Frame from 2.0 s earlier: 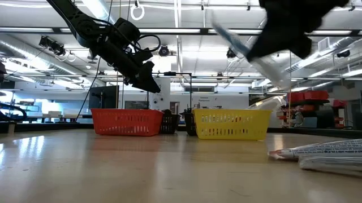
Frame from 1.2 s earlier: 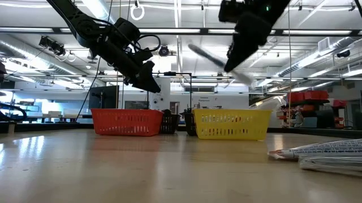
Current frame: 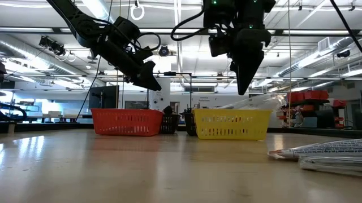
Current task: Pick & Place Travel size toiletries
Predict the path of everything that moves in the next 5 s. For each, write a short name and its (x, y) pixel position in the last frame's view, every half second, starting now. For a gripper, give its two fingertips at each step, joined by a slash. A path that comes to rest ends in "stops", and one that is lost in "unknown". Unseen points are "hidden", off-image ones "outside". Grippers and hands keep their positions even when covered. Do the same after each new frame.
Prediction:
small toothpaste tube: (327, 150) (327, 150) (327, 150) (327, 150) (327, 150) (323, 142) (275, 131) (208, 95) (204, 76) (199, 71) (193, 68)
robot's left gripper: (156, 90)/(160, 90) (156, 90)/(160, 90) (156, 90)/(160, 90) (156, 90)/(160, 90) (156, 90)/(160, 90) (156, 90)/(160, 89) (156, 90)/(160, 89) (157, 89)/(161, 88) (166, 84)/(168, 78) (177, 68)/(177, 59) (179, 70)/(182, 61)
robot's right gripper: (243, 92)/(242, 94) (231, 66)/(229, 73) (284, 50)/(278, 64) outside/(346, 86) outside outside (332, 144)/(323, 145) (232, 108)/(230, 108) (218, 82)/(219, 80) (224, 90)/(225, 87) (209, 78)/(211, 76)

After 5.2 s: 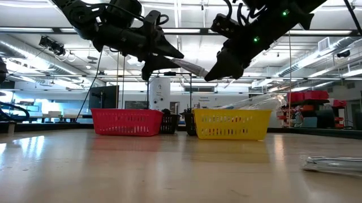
small toothpaste tube: (190, 68) (184, 74) (155, 78) hidden hidden hidden hidden hidden hidden hidden hidden
small clear toiletry packet: (340, 165) (340, 165) (340, 165) (340, 165) (340, 165) (332, 160) (290, 138) (249, 115) (210, 96) (181, 92) (166, 89)
robot's left gripper: (181, 66)/(183, 58) (179, 68)/(180, 67) (150, 64)/(150, 64) (131, 90)/(132, 89) (125, 97)/(128, 94) (143, 73)/(147, 71) (149, 65)/(153, 62) (155, 61)/(157, 56) (156, 44)/(150, 40) (158, 87)/(146, 86) (164, 89)/(154, 89)
robot's right gripper: (206, 79)/(207, 77) (202, 80)/(204, 78) (205, 82)/(209, 80) (203, 80)/(204, 83) (216, 51)/(210, 64) outside/(320, 32) outside outside (218, 104)/(219, 102) (188, 100)/(189, 99) (180, 99)/(181, 97)

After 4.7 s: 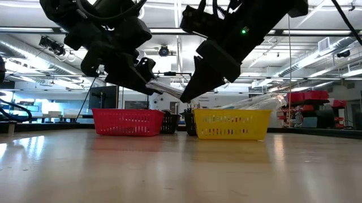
small clear toiletry packet: (167, 90) (166, 89) (165, 89) (165, 89) (161, 80) (161, 100) hidden hidden hidden hidden hidden
robot's left gripper: (163, 91)/(152, 92) (163, 89)/(153, 89) (164, 87)/(156, 87) (163, 86)/(160, 86) (161, 73)/(159, 73) (156, 94)/(157, 94) (154, 110)/(155, 111) (149, 94)/(152, 95) (120, 33)/(122, 30) (95, 18)/(92, 12) (102, 55)/(101, 51)
robot's right gripper: (182, 98)/(184, 97) (179, 98)/(180, 97) (176, 98)/(178, 97) (175, 97)/(177, 96) (184, 105)/(188, 103) (172, 96)/(179, 96) (166, 90)/(171, 89) (165, 88)/(171, 89) (220, 15)/(221, 18) (266, 28)/(261, 33) (304, 30)/(293, 36)

